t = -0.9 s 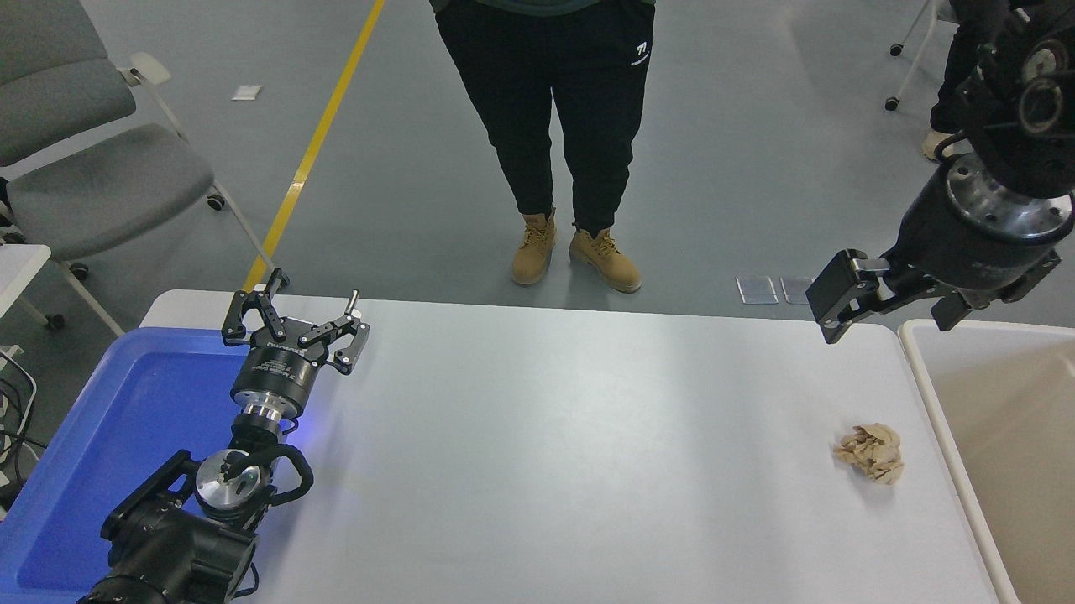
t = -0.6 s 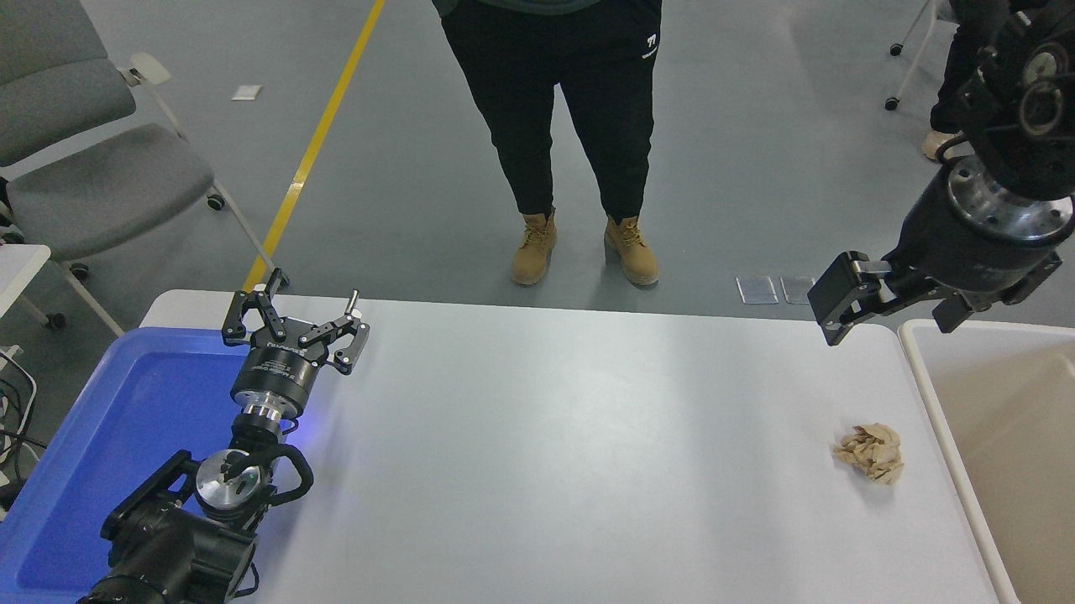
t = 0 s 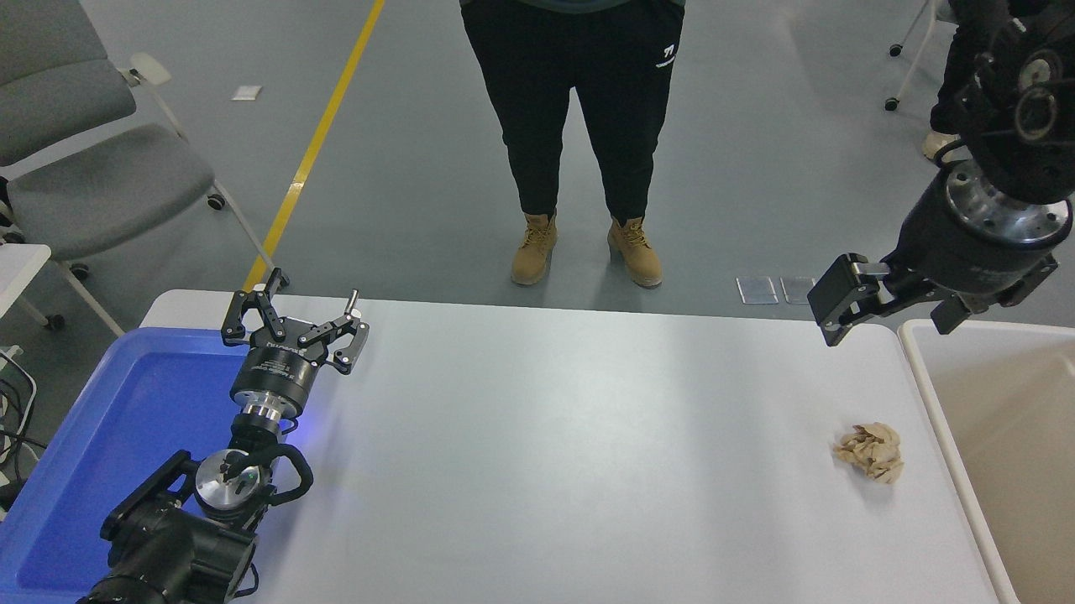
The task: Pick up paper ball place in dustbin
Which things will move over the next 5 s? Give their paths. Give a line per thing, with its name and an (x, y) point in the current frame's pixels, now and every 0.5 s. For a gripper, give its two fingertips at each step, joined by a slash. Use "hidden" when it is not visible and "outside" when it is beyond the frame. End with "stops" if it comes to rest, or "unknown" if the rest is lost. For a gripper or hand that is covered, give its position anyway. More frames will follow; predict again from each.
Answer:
crumpled brown paper ball: (870, 453) (870, 453) (870, 453) (870, 453) (870, 453) (872, 455) (877, 451) (959, 387) (1032, 294) hidden hidden
robot's right gripper: (835, 334)/(938, 324) (848, 337)/(943, 329) (840, 371)/(920, 362) (830, 424)/(901, 419) (852, 437)/(922, 433) (866, 448)/(903, 447) (881, 447)/(881, 447) (951, 382)/(951, 382) (1042, 298)/(1042, 298) outside outside

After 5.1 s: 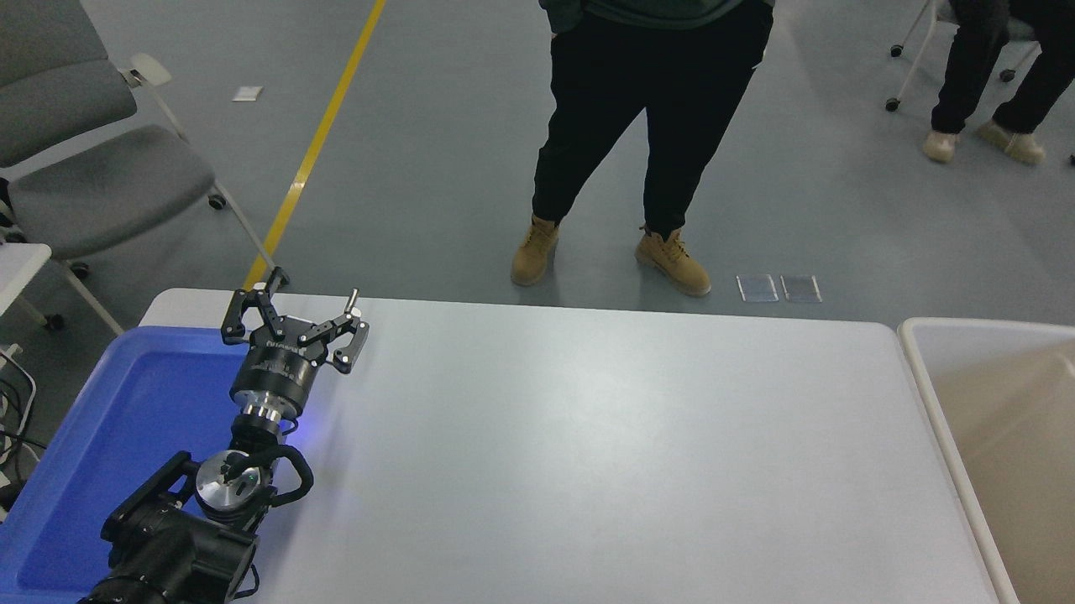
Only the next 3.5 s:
crumpled brown paper ball: hidden hidden (1057, 478) (1000, 494) hidden hidden hidden hidden
robot's right gripper: outside outside outside outside/(1067, 493) (1042, 340)/(1034, 405) (963, 177)/(953, 247) (913, 76)/(869, 153) (854, 137)/(793, 192)

